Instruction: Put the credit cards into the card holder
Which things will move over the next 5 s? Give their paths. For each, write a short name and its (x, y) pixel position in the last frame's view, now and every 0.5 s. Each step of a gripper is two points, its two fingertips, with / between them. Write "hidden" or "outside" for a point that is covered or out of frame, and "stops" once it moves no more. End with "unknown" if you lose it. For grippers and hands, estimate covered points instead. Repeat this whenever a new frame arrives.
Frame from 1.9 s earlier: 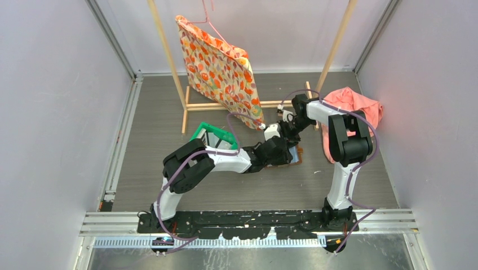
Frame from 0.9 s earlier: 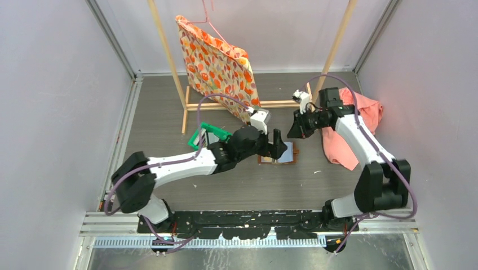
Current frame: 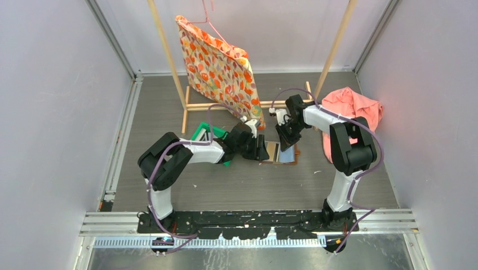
white card with black stripe: hidden hidden hidden hidden (214, 143) (214, 143) (213, 141) (216, 139) (219, 136) (225, 136) (228, 136)
robot's left gripper: (260, 156)/(269, 157) (261, 155)/(270, 157) (250, 140)/(263, 145) (202, 132)/(219, 136) (203, 136)/(213, 136) (205, 140)/(212, 140) (208, 138)/(209, 138) (206, 138)/(207, 138) (213, 133)/(213, 133) (218, 132)/(218, 132) (223, 134)/(223, 134)
robot's right gripper: (282, 150)/(282, 150) (277, 148)/(277, 148) (291, 133)/(297, 129) (291, 142)/(298, 135) (290, 143)/(297, 137) (290, 144)/(297, 138) (289, 144)/(296, 138) (252, 143)/(255, 138) (230, 133)/(235, 130) (230, 137)/(235, 136) (230, 136)/(231, 136)

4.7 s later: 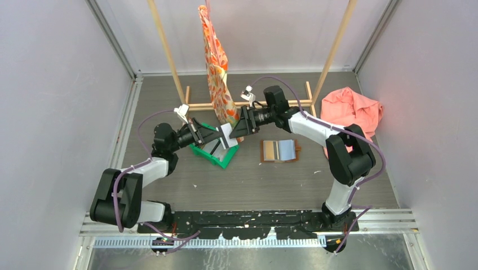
white card with black stripe: (227, 136) (228, 136) (228, 135) (225, 141) (221, 143) (219, 144) (217, 145) stops
robot's left gripper: (222, 134)/(222, 134) (223, 135)/(223, 134) (221, 141)/(223, 137) (213, 146)/(221, 136) (213, 142)/(222, 132) (213, 141)/(222, 132) (213, 140)/(221, 133) (212, 139)/(218, 134) (208, 136)/(214, 131) (211, 136)/(217, 132) (212, 135)/(217, 131)
robot's right gripper: (230, 137)/(234, 136) (230, 136)/(230, 136) (229, 134)/(229, 134) (226, 145)/(226, 145) (223, 143)/(224, 143) (220, 143)/(221, 143) (219, 142)/(220, 142) (218, 141)/(219, 141) (218, 139)/(223, 138) (220, 140)/(223, 139) (222, 144)/(224, 143)

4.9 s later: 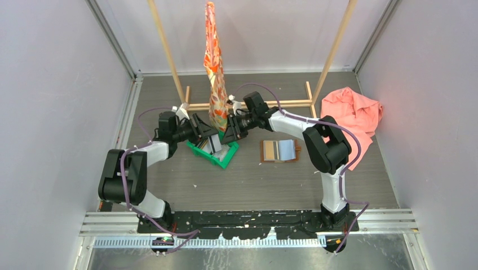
white card with black stripe: (214, 143) (214, 143) (215, 143) (215, 143) (216, 143) (217, 145) (217, 144) (216, 142) (218, 144) (235, 143) (261, 139)
robot's left gripper: (212, 135)/(217, 132) (212, 135)/(217, 132) (213, 136)/(218, 132) (213, 136)/(217, 132) (213, 136)/(218, 132) (215, 137)/(219, 133) (214, 137)/(218, 132) (211, 135)/(215, 130) (214, 138)/(219, 133) (212, 139)/(220, 131) (235, 150)/(240, 150)
robot's right gripper: (222, 144)/(224, 143) (221, 144)/(223, 144) (220, 144)/(222, 144) (221, 145)/(223, 144) (222, 144)/(224, 143) (221, 146)/(223, 145) (222, 142)/(225, 142) (221, 144)/(225, 142) (221, 145)/(222, 145) (232, 150)/(232, 150) (273, 141)/(273, 141)

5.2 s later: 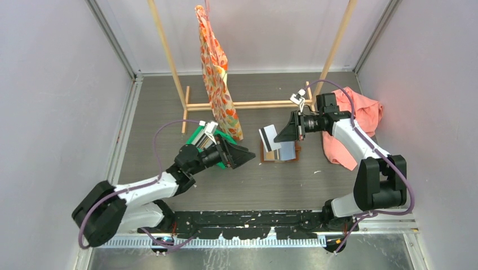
white card with black stripe: (270, 138) (270, 136) (271, 136) (269, 139) (264, 145) (262, 149) (264, 152) (264, 158) (264, 163) stops
brown card holder: (280, 151) (280, 151) (280, 151) (280, 151) (279, 151) (279, 151) (279, 151) (275, 159) (272, 166) stops
robot's left gripper: (247, 149)/(254, 153) (265, 141)/(269, 143) (264, 130)/(264, 129) (265, 130)/(265, 130) (258, 136)/(258, 136) (258, 140)/(258, 140) (260, 143)/(260, 143) (263, 152)/(263, 152) (260, 157)/(260, 157) stops
robot's right gripper: (275, 140)/(275, 140) (275, 138)/(275, 138) (275, 138)/(275, 138) (275, 138)/(275, 138) (287, 148)/(299, 143) (292, 148)/(302, 149) (293, 150)/(295, 150) (289, 155)/(290, 155) (285, 158)/(286, 158) stops

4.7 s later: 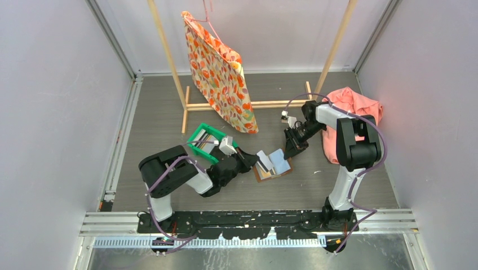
white card with black stripe: (264, 162) (267, 163) (270, 164) (272, 165) stops
robot's left gripper: (258, 156)/(258, 156) (261, 159)/(261, 158) (264, 160)/(264, 160) (264, 162)/(264, 161) (266, 161)/(266, 161) stops

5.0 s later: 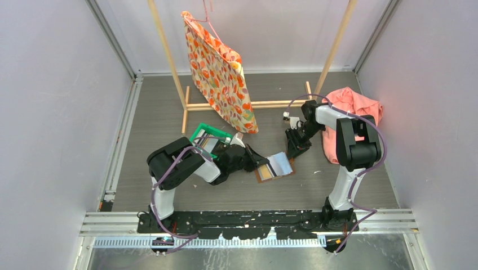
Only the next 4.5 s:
white card with black stripe: (274, 166) (272, 167) (269, 168) (267, 169) (259, 170) (254, 170) stops
brown card holder: (274, 167) (271, 168) (268, 169) (265, 170) (258, 170) (253, 169) stops
robot's left gripper: (268, 161)/(268, 161) (270, 161)/(271, 160) (268, 161)/(273, 158) (263, 162)/(270, 159) (255, 161)/(266, 159) (249, 160)/(262, 159) (246, 156)/(259, 157) (249, 158)/(250, 158) (247, 165)/(248, 165) (252, 167)/(253, 167)

